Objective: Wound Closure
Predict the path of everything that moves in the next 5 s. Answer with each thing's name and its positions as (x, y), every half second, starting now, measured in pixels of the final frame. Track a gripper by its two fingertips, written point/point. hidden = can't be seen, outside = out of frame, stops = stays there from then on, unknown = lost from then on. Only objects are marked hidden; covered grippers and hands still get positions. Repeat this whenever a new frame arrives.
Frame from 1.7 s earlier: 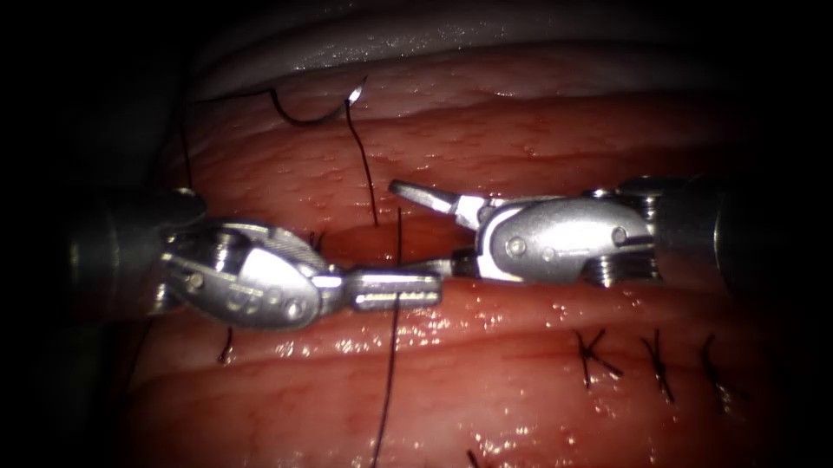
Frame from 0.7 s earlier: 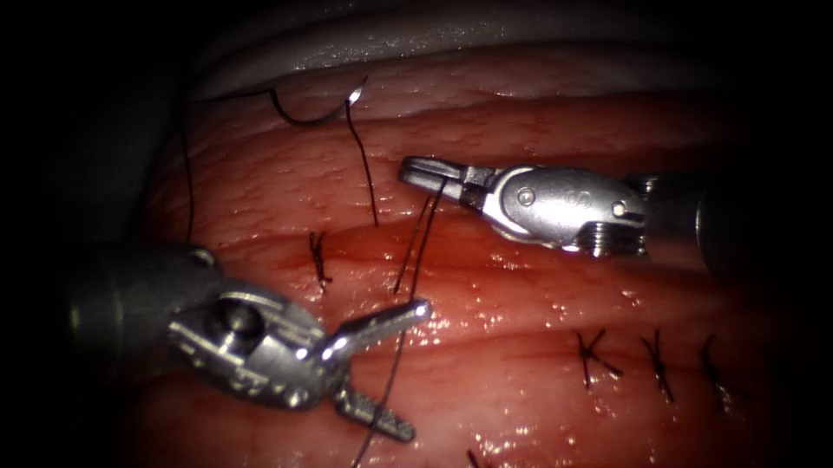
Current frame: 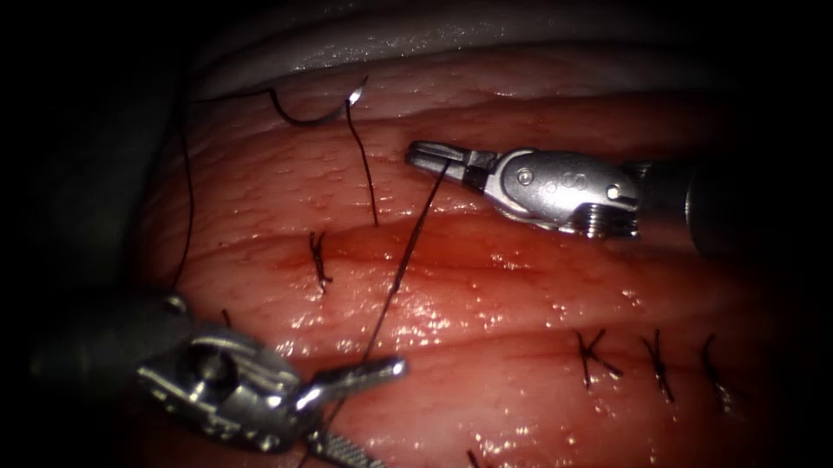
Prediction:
black suture thread: (338, 254) (340, 254) (335, 251) (316, 231) (287, 193) (281, 211) (276, 222) (275, 225) (273, 228) (275, 241) (276, 253)
left gripper: (405, 367)/(391, 466) (389, 385)/(374, 466) (367, 390)/(356, 440) (302, 359)/(301, 373) (182, 314)/(182, 327) (177, 378)/(177, 392) (161, 391)/(161, 404) (216, 321)/(216, 332) (279, 245)/(279, 256) (292, 259)/(292, 271) (307, 265)/(305, 279)
right gripper: (410, 147)/(406, 159) (408, 150)/(404, 162) (413, 150)/(407, 181) (436, 144)/(426, 212) (439, 136)/(431, 206) (316, 126)/(315, 148) (286, 170)/(289, 184) (281, 172)/(283, 187) (277, 166)/(278, 183) (288, 173)/(292, 220) (299, 183)/(305, 257)

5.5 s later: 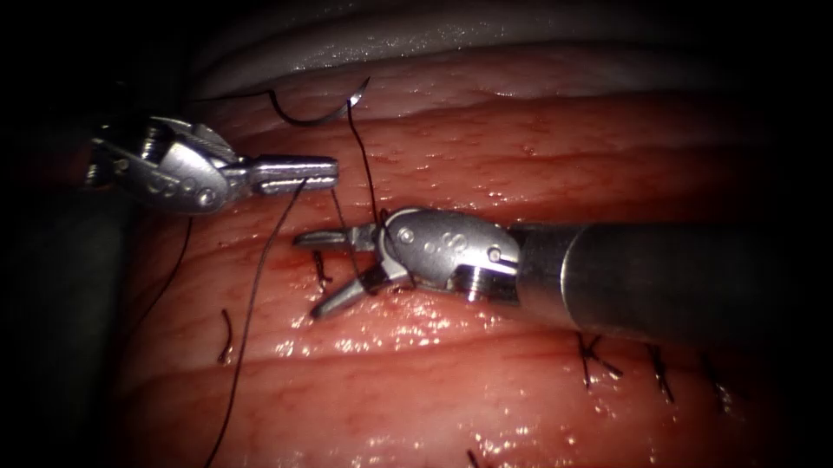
black suture thread: (273, 244) (273, 244) (285, 261) (291, 261) (286, 257) (280, 257) (286, 234) stops
left gripper: (336, 165)/(336, 181) (320, 185)/(320, 196) (348, 246)/(348, 259) (373, 233)/(372, 246) (364, 204)/(364, 218) (351, 185)/(351, 198) (372, 23)/(372, 35) (366, 10)/(366, 16) (362, 0)/(362, 0) stops
right gripper: (294, 241)/(314, 313) (324, 212)/(325, 244) (342, 170)/(332, 217) (362, 139)/(327, 185) (371, 142)/(336, 180) (392, 190)/(381, 200) (383, 255)/(375, 263) (378, 278)/(370, 288) (375, 299)/(366, 312) (373, 317)/(367, 331) (368, 337)/(366, 351)

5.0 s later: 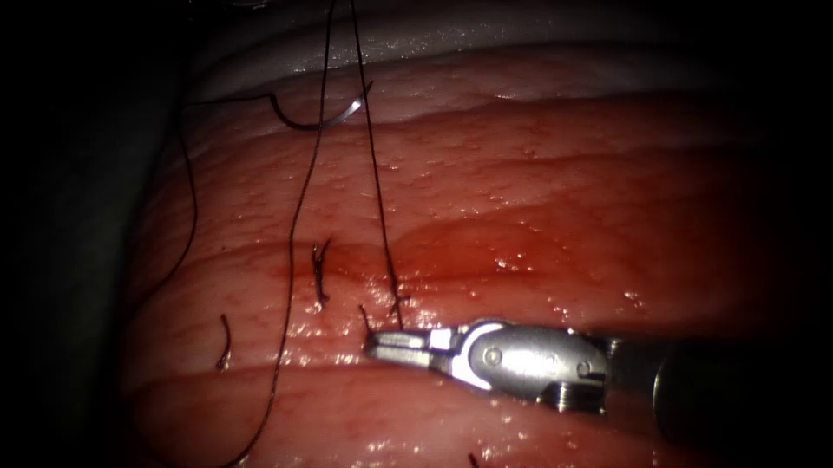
black suture thread: (286, 227) (286, 222) (286, 221) (286, 225) (283, 246) (281, 269) (288, 283) (289, 281) (289, 279) (290, 284) (291, 290)
left gripper: (364, 0)/(364, 0) outside outside outside (340, 36)/(338, 46) (323, 196)/(319, 212) (367, 280)/(362, 296) (380, 275)/(376, 292) (364, 240)/(362, 255) (362, 241)/(359, 255) (364, 250)/(360, 265)
right gripper: (368, 337)/(366, 351) (358, 335)/(356, 349) (351, 346)/(350, 360) (353, 349)/(350, 378) (399, 298)/(388, 383) (450, 235)/(439, 316) (336, 188)/(335, 213) (292, 165)/(294, 180) (343, 210)/(350, 226) (374, 257)/(383, 272) (396, 300)/(407, 315)

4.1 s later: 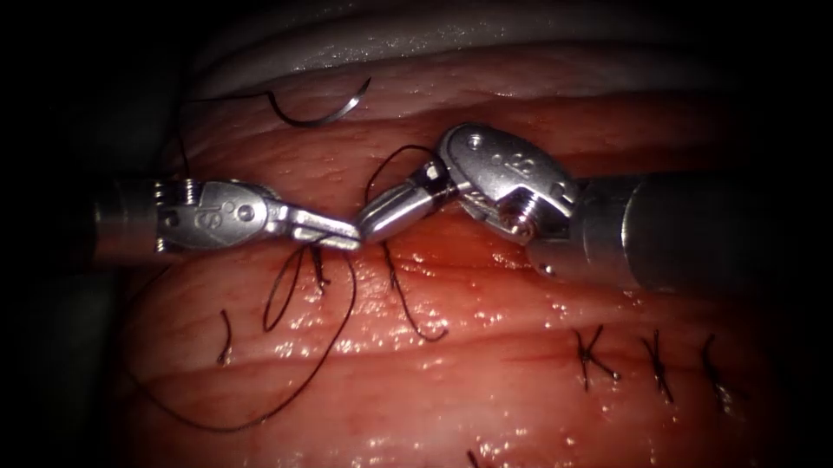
black suture thread: (289, 279) (290, 286) (292, 292) (294, 296) (292, 302) (277, 313) (266, 319) (263, 317) (263, 313) stops
left gripper: (361, 233)/(358, 247) (362, 242)/(359, 257) (364, 252)/(361, 266) (365, 273)/(361, 287) (369, 360)/(365, 374) (380, 432)/(374, 445) outside outside outside (392, 438)/(383, 458) (388, 379)/(380, 398)
right gripper: (357, 222)/(364, 238) (378, 265)/(388, 281) (400, 309)/(412, 323) (417, 333)/(429, 346) (401, 277)/(412, 289) (375, 223)/(385, 236) (362, 191)/(369, 204) (358, 169)/(363, 183) (354, 129)/(362, 175) (398, 110)/(403, 180) (387, 146)/(389, 204)

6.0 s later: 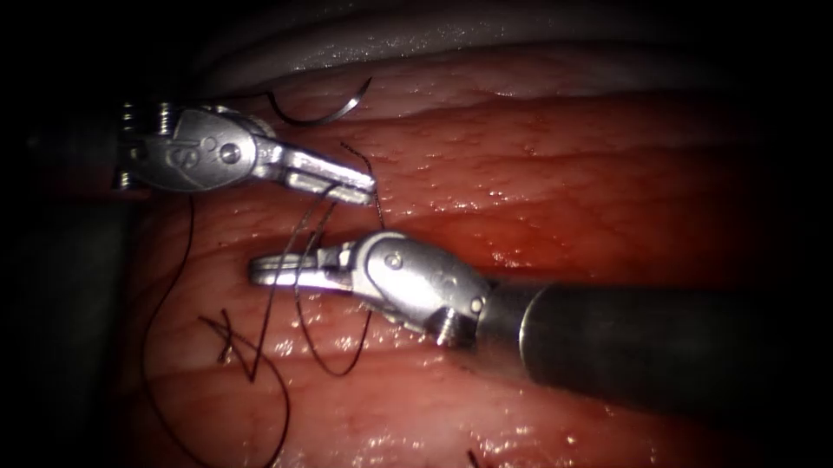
black suture thread: (260, 296) (254, 286) (250, 286) (254, 296) (257, 301) (260, 300) (260, 294) (257, 281) (254, 266) (256, 256) (258, 245)
left gripper: (375, 182)/(371, 200) (336, 168)/(332, 185) (331, 195)/(325, 209) (353, 234)/(350, 250) (372, 260)/(371, 275) (371, 248)/(373, 264) (368, 228)/(370, 242) (338, 180)/(341, 193) (301, 126)/(305, 138) (307, 81)/(311, 92) (314, 36)/(317, 46)
right gripper: (251, 264)/(251, 278) (281, 231)/(282, 248) (308, 175)/(302, 194) (324, 183)/(319, 200) (344, 159)/(323, 187) (379, 145)/(329, 187) (367, 140)/(335, 165) (367, 153)/(349, 170) (374, 170)/(364, 183) (372, 203)/(363, 215) (370, 236)/(362, 247)

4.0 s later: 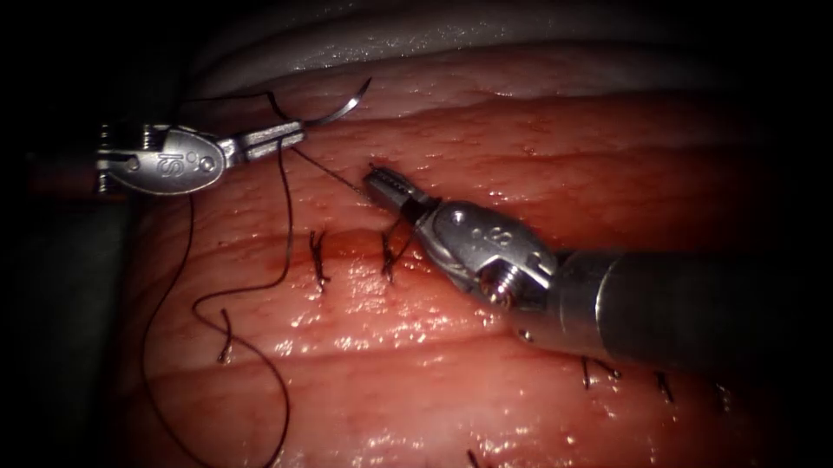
black suture thread: (254, 266) (256, 256) (258, 245) (261, 236) stops
left gripper: (301, 126)/(305, 138) (307, 81)/(311, 92) (314, 36)/(317, 46) (322, 0)/(325, 8) (333, 0)/(336, 2) (333, 0)/(336, 5) (328, 5)/(330, 18) (331, 10)/(332, 26) (348, 4)/(350, 20) (363, 0)/(364, 11) (368, 0)/(369, 14)
right gripper: (374, 170)/(364, 183) (372, 203)/(363, 215) (370, 236)/(362, 247) (369, 267)/(362, 279) (369, 289)/(366, 304) (373, 284)/(361, 324) (403, 247)/(374, 327) (418, 215)/(385, 288) (385, 197)/(355, 261) (355, 199)/(324, 259) (338, 192)/(308, 251)

